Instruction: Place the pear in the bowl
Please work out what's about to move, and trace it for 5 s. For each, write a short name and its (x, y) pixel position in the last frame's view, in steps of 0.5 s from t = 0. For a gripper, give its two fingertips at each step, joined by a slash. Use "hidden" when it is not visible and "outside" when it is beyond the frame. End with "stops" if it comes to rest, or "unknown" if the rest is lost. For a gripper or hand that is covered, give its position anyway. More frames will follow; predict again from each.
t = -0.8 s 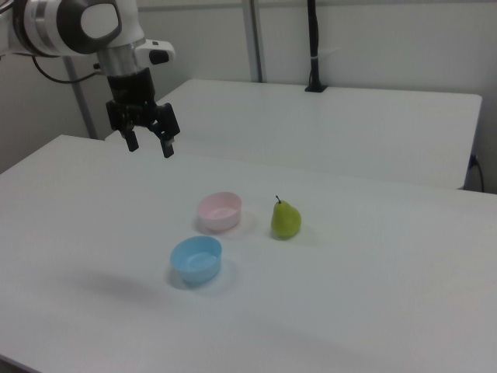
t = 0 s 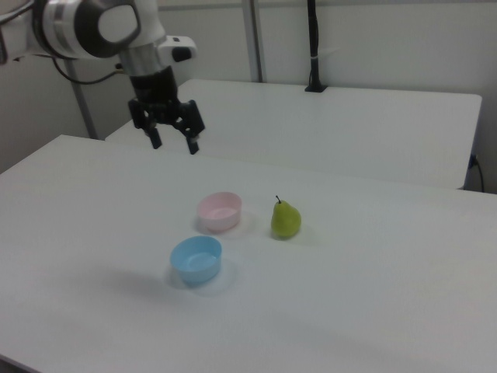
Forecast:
green pear: (286, 220) (286, 220) (286, 220) (286, 220) (287, 219) (290, 218) (283, 211) (254, 191) (225, 170) (217, 184) (216, 197)
gripper: (195, 152)/(161, 148) (243, 166)/(211, 160) (277, 185)/(246, 177) (297, 206)/(267, 198) (304, 220)/(275, 212) (302, 224)/(281, 218) (305, 213)/(283, 208) (290, 191)/(267, 185) (237, 177)/(217, 170) (222, 188)/(203, 182) (227, 201)/(208, 195)

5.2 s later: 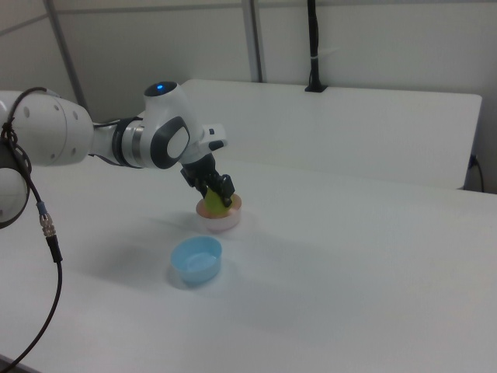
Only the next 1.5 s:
gripper: (228, 205)/(210, 199) (230, 207)/(210, 201) (228, 191)/(203, 184) (203, 165)/(176, 158)

